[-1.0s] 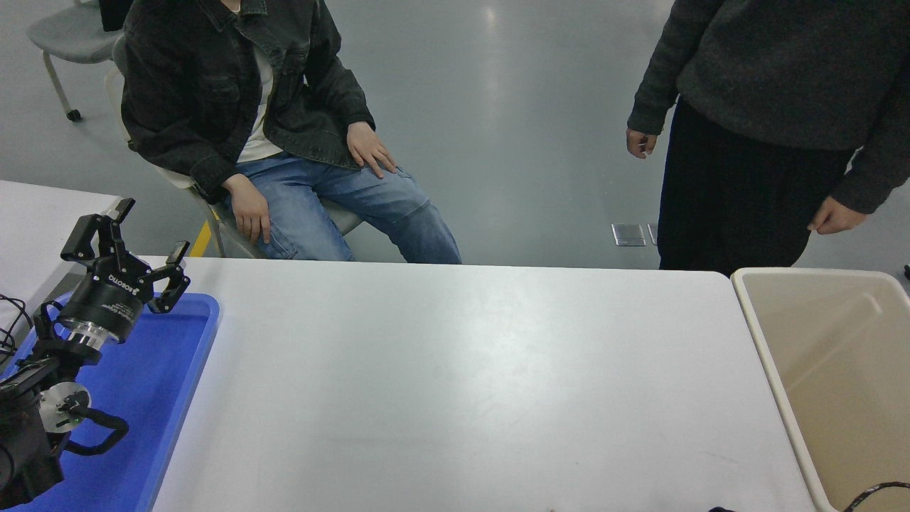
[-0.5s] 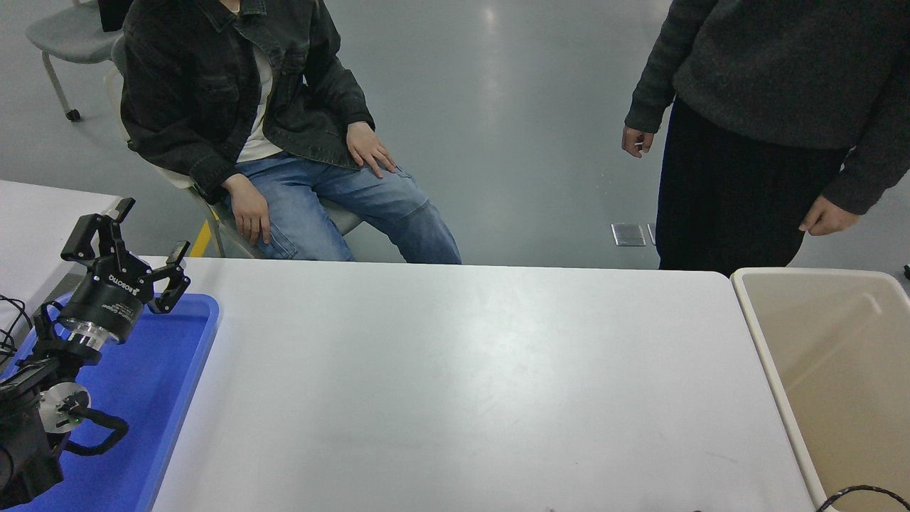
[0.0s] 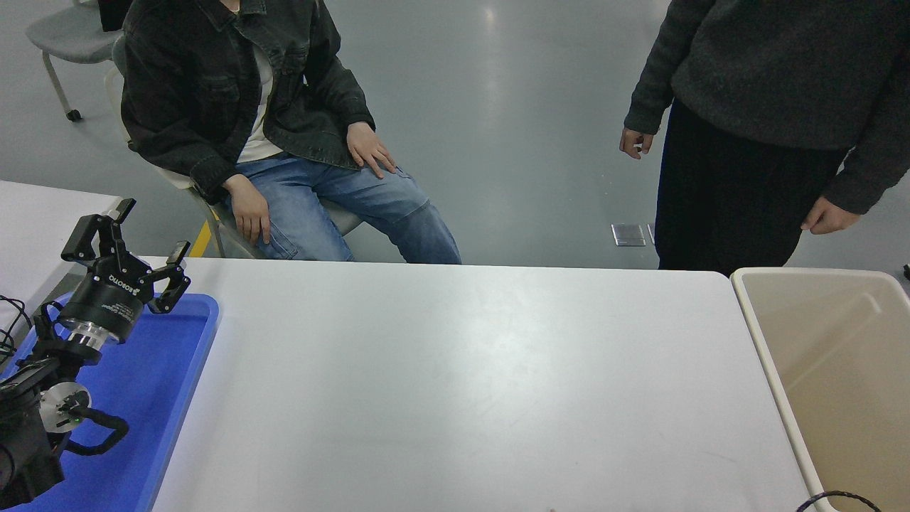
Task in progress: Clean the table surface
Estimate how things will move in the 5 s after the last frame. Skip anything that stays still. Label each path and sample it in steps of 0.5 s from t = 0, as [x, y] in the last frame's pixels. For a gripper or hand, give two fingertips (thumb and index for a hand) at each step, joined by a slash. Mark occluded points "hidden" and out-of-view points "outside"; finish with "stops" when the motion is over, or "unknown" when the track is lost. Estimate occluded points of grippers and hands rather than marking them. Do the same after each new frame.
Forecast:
crumpled brown paper ball: hidden hidden [537, 511] hidden [584, 488] [610, 446] [641, 380] [666, 315] [689, 286] [765, 255] [852, 248]
seated person's left hand (as seen in image): [269, 240]/[255, 242] [264, 243]/[250, 246] [253, 247]/[238, 249] [261, 243]/[247, 245] stops
standing person's left hand (as seen in image): [644, 152]/[637, 158] [637, 154]/[630, 159] [626, 151]/[620, 157] [638, 151]/[633, 157] [647, 152]/[641, 158] stops
standing person's right hand (as seen in image): [802, 228]/[812, 233] [795, 229]/[805, 235] [781, 222]/[791, 228] [794, 226]/[804, 232] [802, 229]/[812, 235] stops
robot's right gripper: outside outside outside outside [572, 486]/[572, 486] [598, 435]/[598, 435] [626, 376]/[626, 376] [659, 297]/[659, 297] [673, 273]/[673, 273] [754, 226]/[755, 226] [866, 234]/[866, 234]

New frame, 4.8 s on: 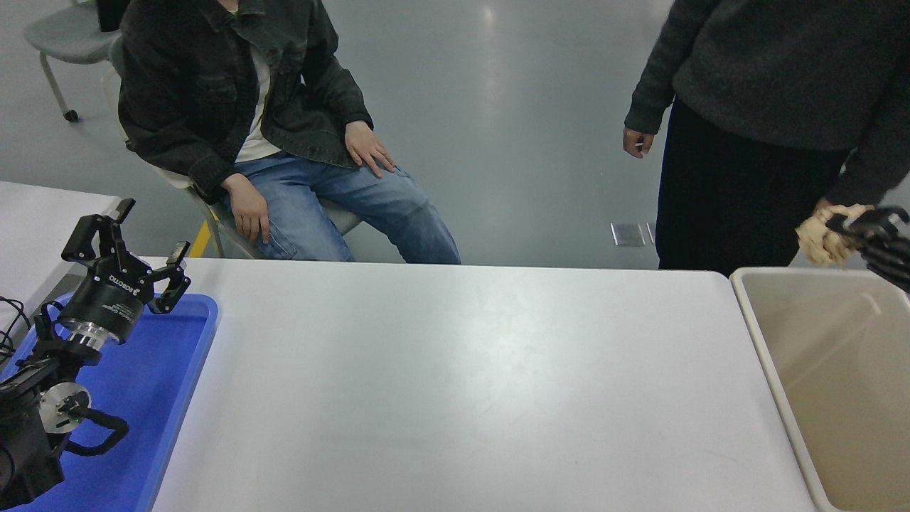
crumpled brown paper ball: [830, 235] [882, 267] [857, 315] [850, 345] [849, 356] hidden hidden hidden hidden hidden hidden
seated person's left hand (as seen in image): [267, 240]/[253, 242] [267, 240]/[253, 242] [269, 240]/[254, 242] [269, 240]/[255, 242] [267, 240]/[253, 242] [267, 240]/[253, 242] [267, 240]/[253, 242] [267, 240]/[253, 242] [267, 240]/[253, 242] [267, 240]/[253, 242] [258, 190]/[257, 206]
standing person's left hand (as seen in image): [646, 151]/[640, 156] [648, 154]/[643, 159] [650, 154]/[644, 159] [650, 152]/[644, 158] [653, 153]/[647, 159] [660, 155]/[654, 161] [673, 157]/[667, 164] [729, 195]/[717, 201] outside outside outside
standing person's right hand (as seen in image): [805, 229]/[815, 235] [805, 230]/[816, 236] [806, 229]/[818, 235] [806, 229]/[816, 235] [810, 229]/[820, 234] [819, 228]/[829, 234] [835, 231]/[845, 236] outside [849, 222]/[856, 232] [871, 242]/[880, 256] [868, 278]/[876, 292]
robot's right gripper: [829, 221]/[829, 221] [887, 255]/[887, 255] [849, 302]/[850, 302] [835, 333]/[839, 335] [834, 345]/[844, 349] [814, 334]/[874, 360] [814, 332]/[874, 358] [825, 315]/[875, 350] [798, 265]/[816, 311] [738, 213]/[725, 263] [682, 207]/[653, 253]

